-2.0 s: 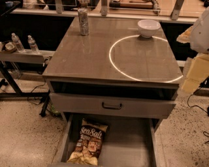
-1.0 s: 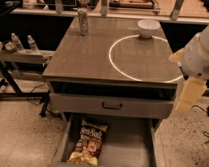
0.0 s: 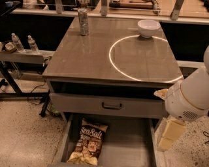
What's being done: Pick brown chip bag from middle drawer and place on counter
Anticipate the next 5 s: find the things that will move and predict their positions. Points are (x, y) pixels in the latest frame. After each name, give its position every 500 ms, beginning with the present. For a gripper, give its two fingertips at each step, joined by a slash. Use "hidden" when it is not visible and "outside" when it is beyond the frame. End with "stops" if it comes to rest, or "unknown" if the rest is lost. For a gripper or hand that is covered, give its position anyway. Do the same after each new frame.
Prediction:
robot gripper: (154, 94)/(161, 151) (140, 99)/(154, 156) (124, 105)/(149, 158) (112, 109)/(147, 157) (110, 110)/(147, 157) (101, 115)/(141, 149) (90, 122)/(132, 141) (88, 124)/(129, 140) (85, 127)/(125, 138) (81, 131)/(118, 139) (79, 133)/(114, 138)

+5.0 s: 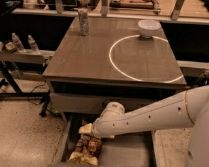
brown Sea Salt chip bag: (88, 143) (88, 143) (88, 143) (89, 143) (90, 144) (90, 144) (91, 145) (91, 143) (92, 140) (99, 141) (110, 144)
robot gripper: (79, 133)/(114, 138) (80, 134)/(113, 139) (81, 137)/(113, 141) (84, 140)/(111, 144) (89, 144)/(105, 145) (92, 145)/(100, 146) (93, 145)/(99, 146) (93, 141)/(98, 142) (92, 136)/(98, 137) (99, 136)/(105, 136) (112, 137)/(118, 138)

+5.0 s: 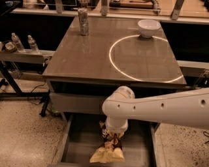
brown Sea Salt chip bag: (110, 144) (116, 145) (121, 142) (124, 139) (133, 128) (144, 112) (154, 97) (156, 76) (157, 54) (155, 34) (147, 28)
robot gripper: (112, 137)/(118, 138) (118, 137)/(124, 138) (124, 134)/(131, 135) (126, 130)/(133, 131) (133, 117)/(141, 117) (143, 99)/(151, 99) (153, 81)/(162, 81) (153, 59)/(163, 58) (153, 37)/(163, 35) (152, 16)/(163, 14) (146, 13)/(156, 11)

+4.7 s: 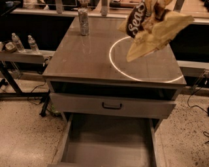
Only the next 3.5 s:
brown Sea Salt chip bag: (153, 28) (144, 28) (137, 34) (131, 42) (126, 50) (128, 54) (129, 56) (128, 57)
robot gripper: (150, 10)/(161, 8) (143, 14)/(154, 13) (137, 22)/(147, 21) (132, 31)/(141, 31) (127, 40)/(135, 41) (115, 38)/(142, 46) (110, 33)/(148, 48) (115, 26)/(159, 45)

